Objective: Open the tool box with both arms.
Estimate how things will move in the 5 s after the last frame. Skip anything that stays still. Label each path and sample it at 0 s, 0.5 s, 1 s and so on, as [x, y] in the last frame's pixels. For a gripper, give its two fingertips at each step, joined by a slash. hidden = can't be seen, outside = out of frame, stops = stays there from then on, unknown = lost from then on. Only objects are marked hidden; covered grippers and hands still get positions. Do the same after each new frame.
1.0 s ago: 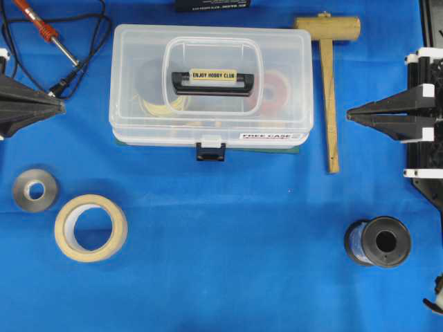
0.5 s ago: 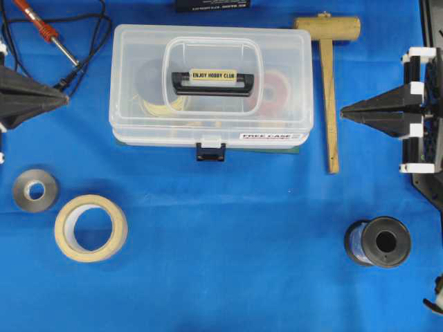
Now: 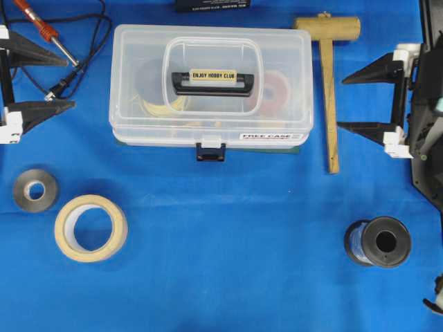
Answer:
clear plastic toolbox lid: [211, 83] [211, 83] [211, 83] [211, 82] [212, 80] [213, 77] [214, 71] [215, 61] [215, 50] [215, 35] [215, 21]
robot's left gripper: [68, 57]/[77, 109] [85, 62]/[97, 110] [105, 64]/[116, 111] [109, 67]/[119, 112] [106, 58]/[118, 106] [106, 56]/[118, 104] [108, 51]/[120, 99] [100, 24]/[116, 75] [94, 5]/[114, 55] outside/[111, 30] outside/[110, 17]
robot's right gripper: [339, 127]/[348, 80] [327, 124]/[338, 82] [309, 120]/[319, 78] [308, 119]/[318, 77] [310, 113]/[321, 69] [312, 109]/[324, 64] [315, 105]/[327, 59] [320, 91]/[335, 45] [320, 73]/[338, 28] [319, 49]/[341, 7] [320, 37]/outside

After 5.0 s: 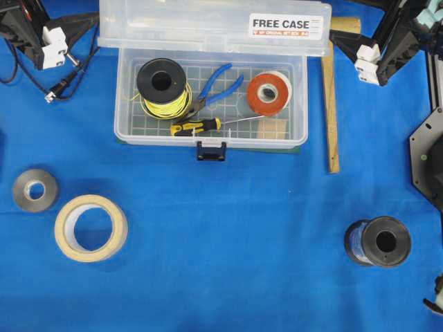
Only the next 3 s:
clear plastic toolbox lid: [215, 21] [213, 14] [213, 6] [213, 2] stops
robot's left gripper: outside/[110, 18] outside/[107, 8] outside outside outside outside/[105, 31] [121, 79]/[124, 133]
robot's right gripper: [320, 37]/outside [318, 29]/outside [317, 10]/outside [320, 4]/outside [344, 9]/outside [328, 37]/outside [303, 134]/[308, 86]

